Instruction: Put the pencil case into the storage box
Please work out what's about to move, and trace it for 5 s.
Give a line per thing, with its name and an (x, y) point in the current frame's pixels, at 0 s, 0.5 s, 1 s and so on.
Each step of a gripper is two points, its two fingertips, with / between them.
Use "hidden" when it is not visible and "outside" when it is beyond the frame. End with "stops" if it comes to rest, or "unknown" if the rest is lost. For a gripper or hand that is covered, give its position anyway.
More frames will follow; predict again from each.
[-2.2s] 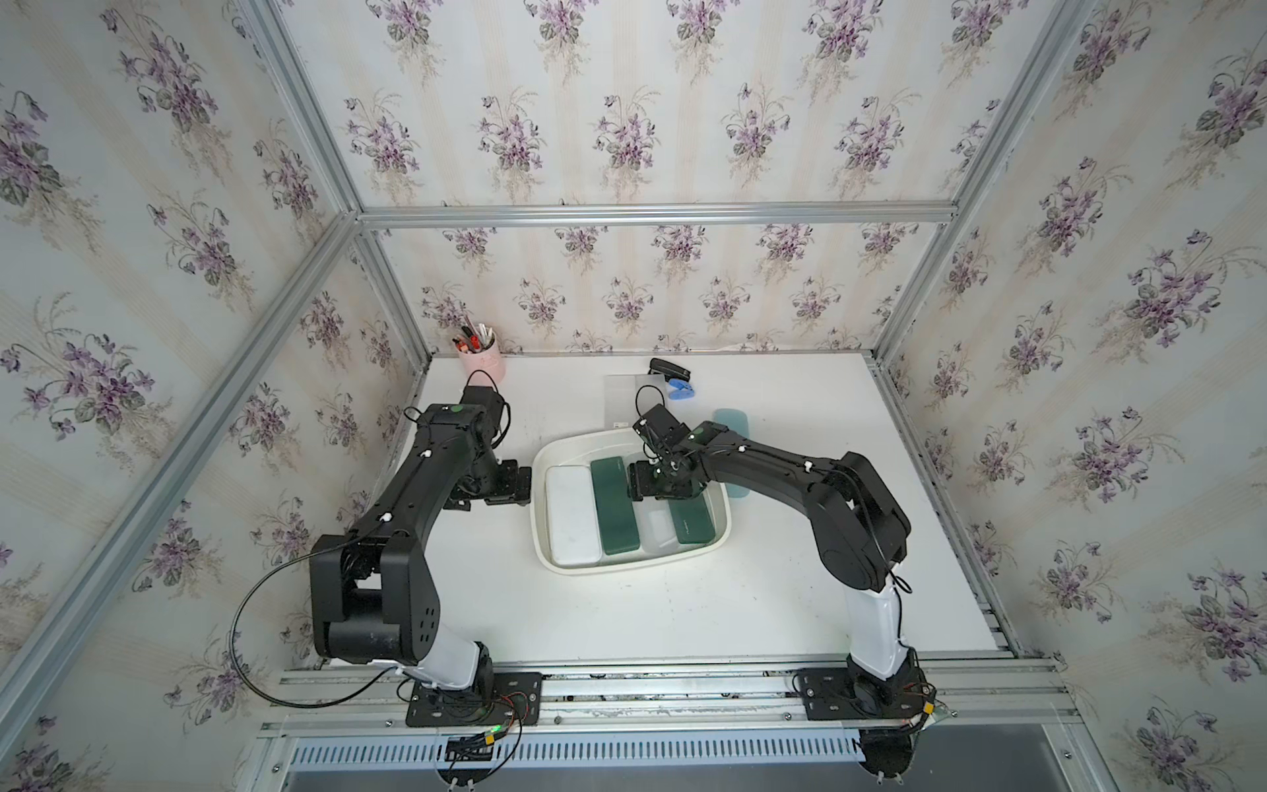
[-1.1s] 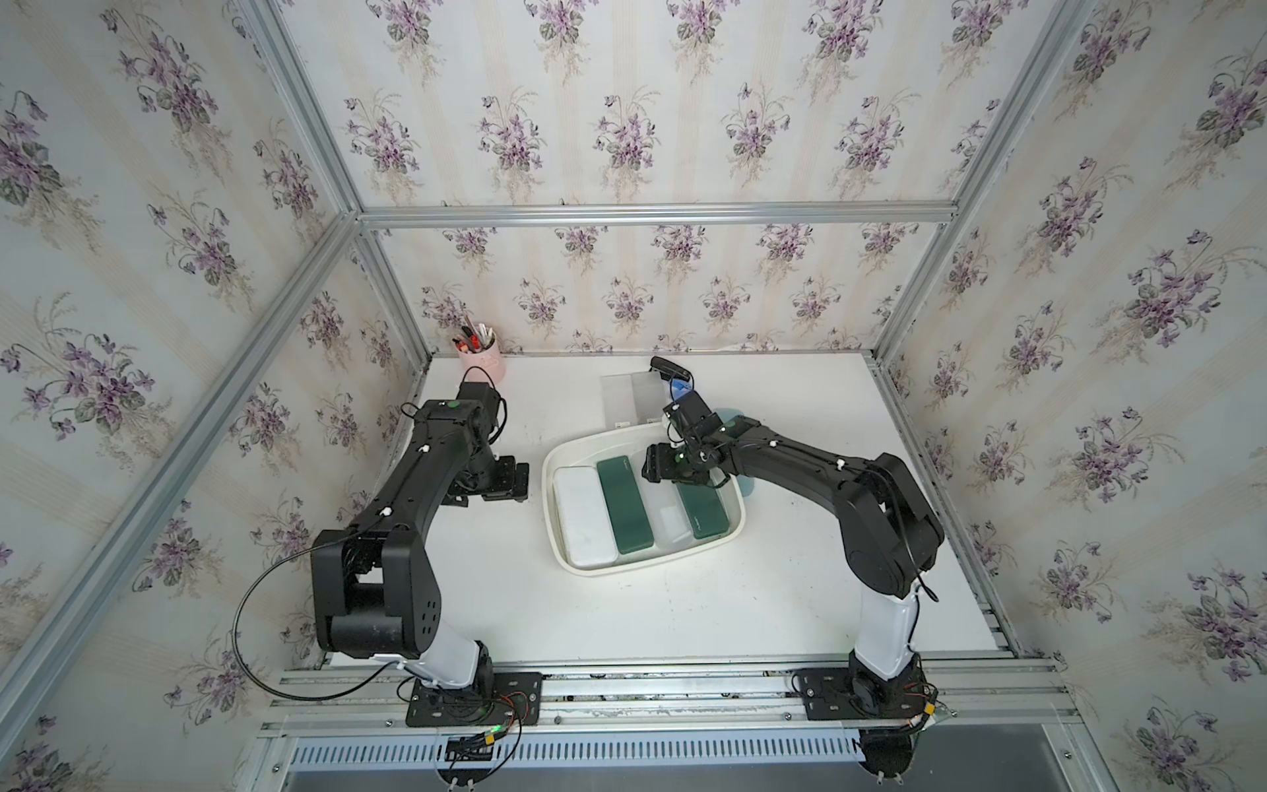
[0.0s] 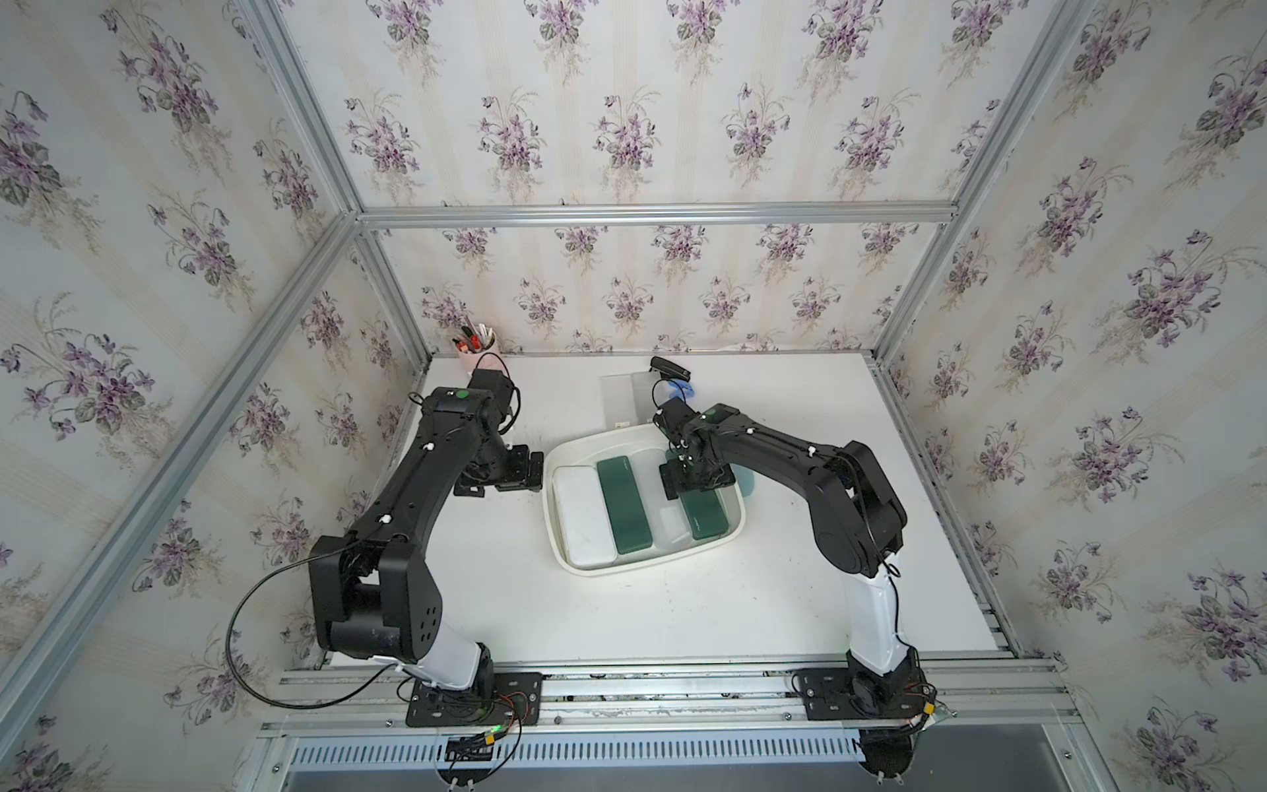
white storage box: (643, 499) (643, 499) (643, 499) (626, 503) (599, 510) stops
light blue pencil case: (732, 451) (732, 451) (732, 451) (732, 451) (732, 451) (733, 452) (736, 455) (732, 442) (682, 480) (657, 507) (653, 507)
white pencil case: (584, 515) (584, 515) (584, 515) (566, 520) (540, 527) stops
dark green pencil case: (624, 505) (624, 505) (624, 505) (607, 510) (583, 517) stops
frosted pencil case: (663, 499) (663, 499) (663, 499) (646, 505) (621, 513) stops
dark green pencil case: (697, 491) (697, 491) (697, 491) (681, 497) (656, 505) (651, 507) (651, 507) (651, 507) (651, 507) hidden hidden
robot's left gripper: (484, 493)/(537, 489) (484, 495)/(537, 491) (520, 471)/(572, 469) (533, 475)/(584, 471) (520, 470)/(572, 467) (508, 478)/(561, 474) (502, 487)/(556, 482) (503, 484)/(557, 479) (492, 487)/(546, 479) stops
robot's right gripper: (675, 493)/(714, 483) (677, 485)/(716, 477) (708, 449)/(749, 447) (716, 458)/(749, 460) (694, 457)/(734, 462) (717, 435)/(760, 437) (714, 448)/(751, 449) (711, 433)/(746, 433) (627, 467)/(664, 462) (629, 498)/(671, 492) (644, 430)/(693, 426)

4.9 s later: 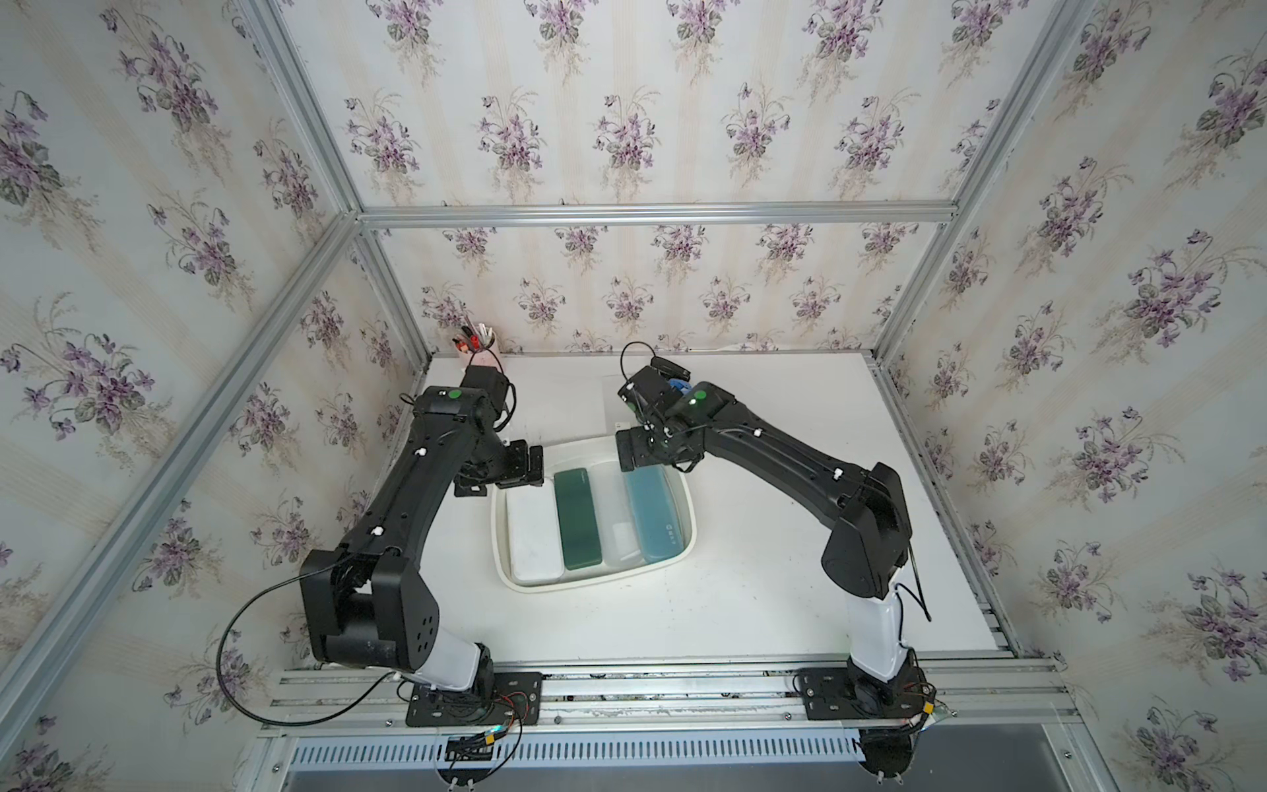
clear labelled pencil case: (651, 406) (651, 406) (651, 406) (652, 406) (661, 411) (688, 423) (698, 428) (698, 428) (700, 429) (707, 414) (655, 454)
robot's right gripper: (627, 457)/(676, 450) (677, 387)/(719, 384) (653, 402)/(691, 395) (639, 404)/(676, 396) (640, 414)/(675, 405) (680, 434)/(712, 427) (686, 435)/(717, 431) (679, 437)/(716, 431) (686, 440)/(714, 436) (692, 421)/(722, 419) (629, 457)/(663, 452)

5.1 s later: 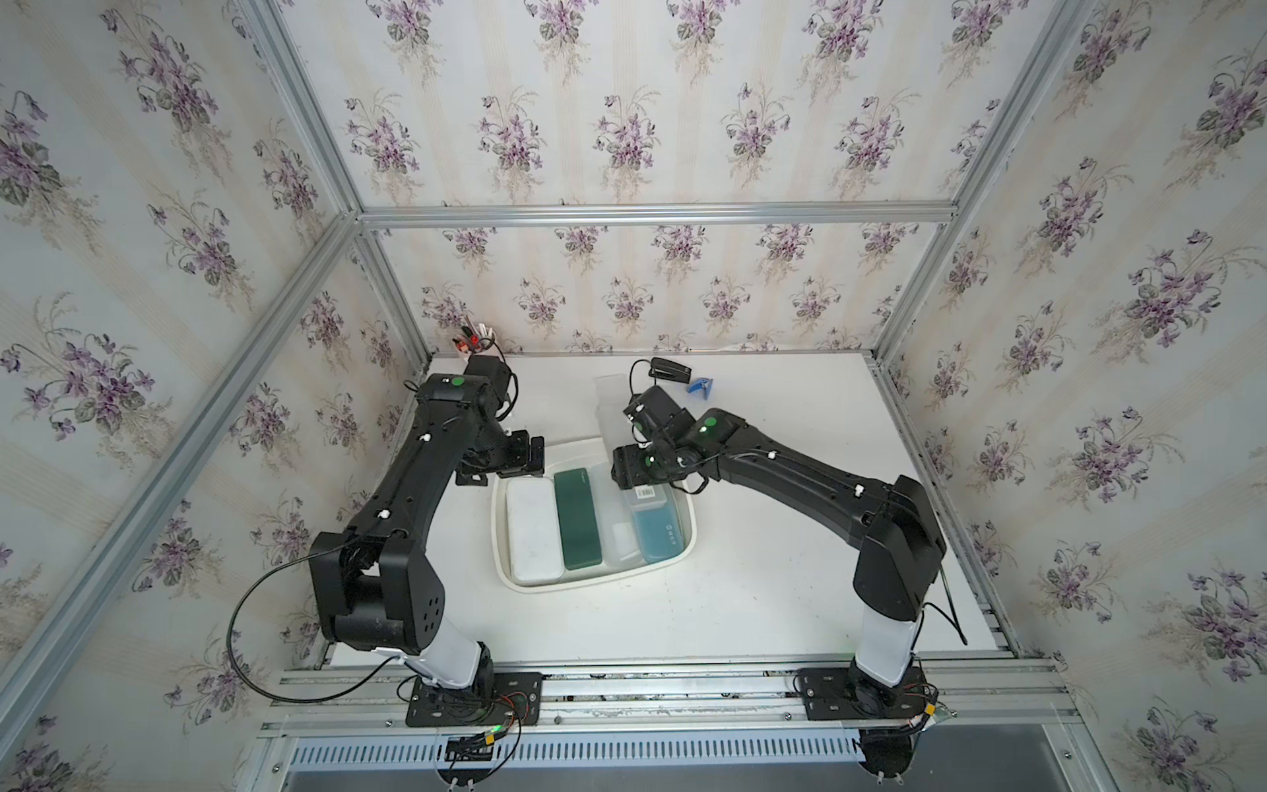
clear labelled pencil case: (641, 465) (622, 499) (614, 515) stops
clear labelled pencil case: (616, 406) (616, 406) (616, 406) (616, 406) (616, 406) (618, 406) (635, 403) (682, 407) (727, 453) (715, 464) (606, 480)
robot's left gripper: (488, 482)/(541, 474) (486, 489)/(539, 480) (485, 491)/(538, 482) (481, 486)/(535, 478) (478, 488)/(532, 481) (473, 494)/(529, 487) stops
robot's right gripper: (615, 474)/(650, 468) (599, 513)/(634, 508) (596, 522)/(642, 514) (628, 408)/(672, 402) (613, 416)/(649, 403) (603, 416)/(637, 402) (615, 410)/(642, 398) (668, 409)/(695, 400) (717, 469)/(748, 460) (702, 458)/(735, 453) (583, 481)/(618, 476)

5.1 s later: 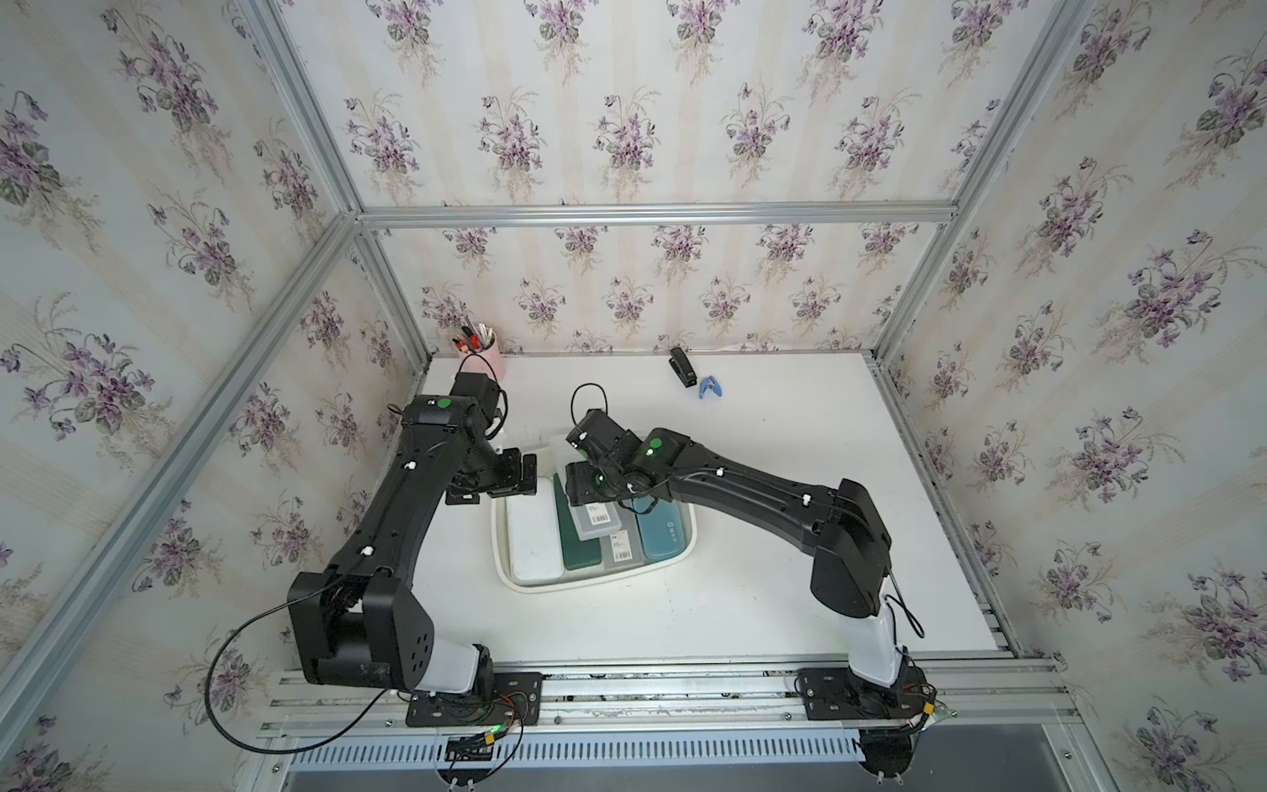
white storage box: (594, 511) (594, 511) (594, 511) (594, 511) (594, 511) (611, 497) (634, 476) (655, 456) stops
light blue pencil case: (657, 505) (657, 505) (657, 505) (657, 505) (657, 505) (673, 494) (694, 479) (709, 459) stops
clear labelled pencil case: (616, 517) (617, 516) (618, 515) (618, 515) (618, 515) (633, 503) (655, 484) (674, 462) stops
clear labelled pencil case: (584, 483) (578, 512) (579, 525) (580, 525) (580, 525) (596, 510) (620, 488) (638, 465) stops
white pencil case: (535, 529) (535, 529) (535, 529) (535, 529) (535, 529) (553, 512) (577, 487) (597, 462) stops
dark green pencil case: (578, 519) (578, 519) (578, 519) (578, 519) (578, 519) (594, 505) (618, 484) (636, 462) stops
robot's left gripper: (479, 500)/(533, 491) (472, 509)/(526, 499) (476, 529)/(529, 518) (482, 536)/(530, 524) (492, 540)/(522, 532) (504, 529)/(523, 523) (532, 482)/(548, 477) (556, 455)/(571, 451) (532, 452)/(578, 444) (478, 458)/(529, 448) (455, 475)/(506, 472)
robot's right gripper: (569, 487)/(605, 483) (560, 517)/(604, 513) (612, 476)/(660, 475) (672, 487)/(713, 486) (678, 476)/(715, 474) (687, 470)/(722, 469) (716, 456)/(751, 458) (733, 436)/(766, 439) (738, 423)/(783, 427) (789, 463)/(837, 473) (807, 473)/(856, 482)

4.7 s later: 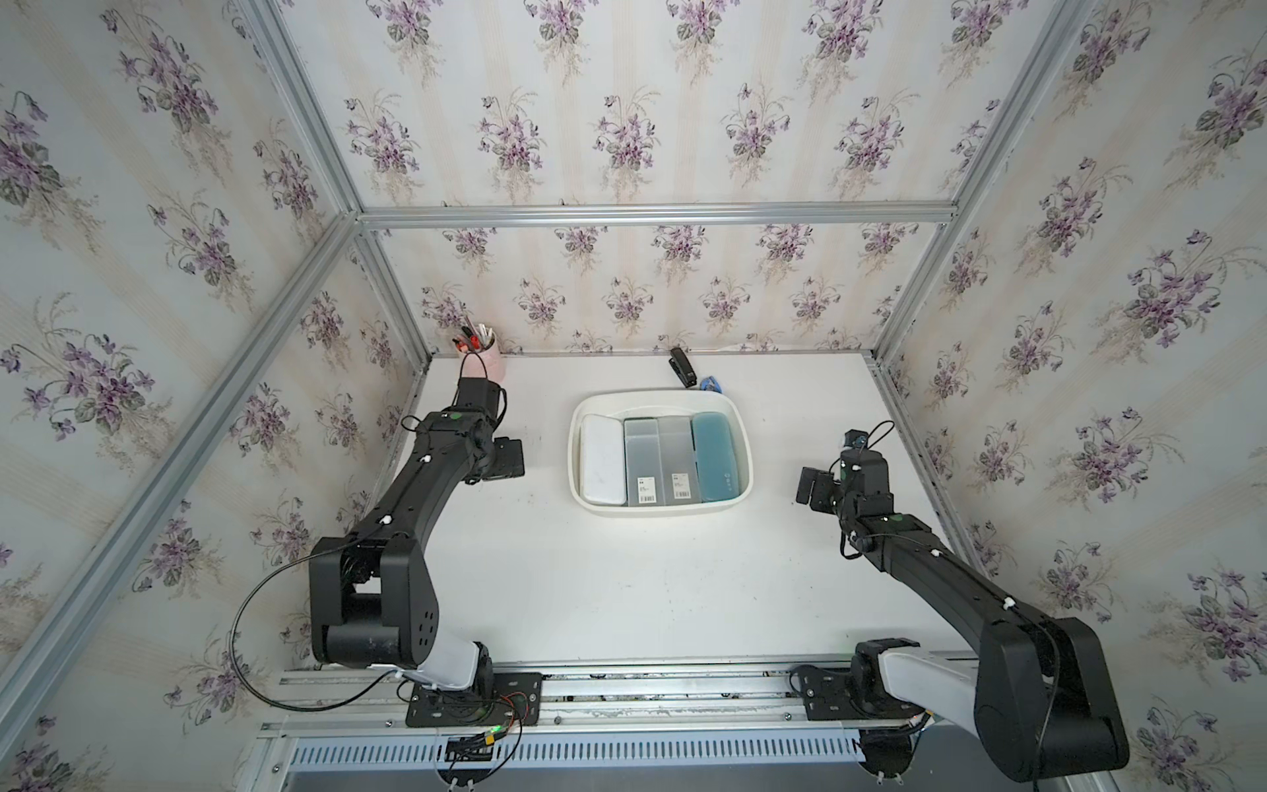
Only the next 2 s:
robot's left gripper: (459, 474)/(511, 467) (453, 472)/(503, 471) (469, 460)/(515, 457) (493, 463)/(539, 468) (489, 459)/(536, 464)
robot's right gripper: (804, 475)/(854, 485) (802, 457)/(850, 465) (806, 451)/(854, 458) stops

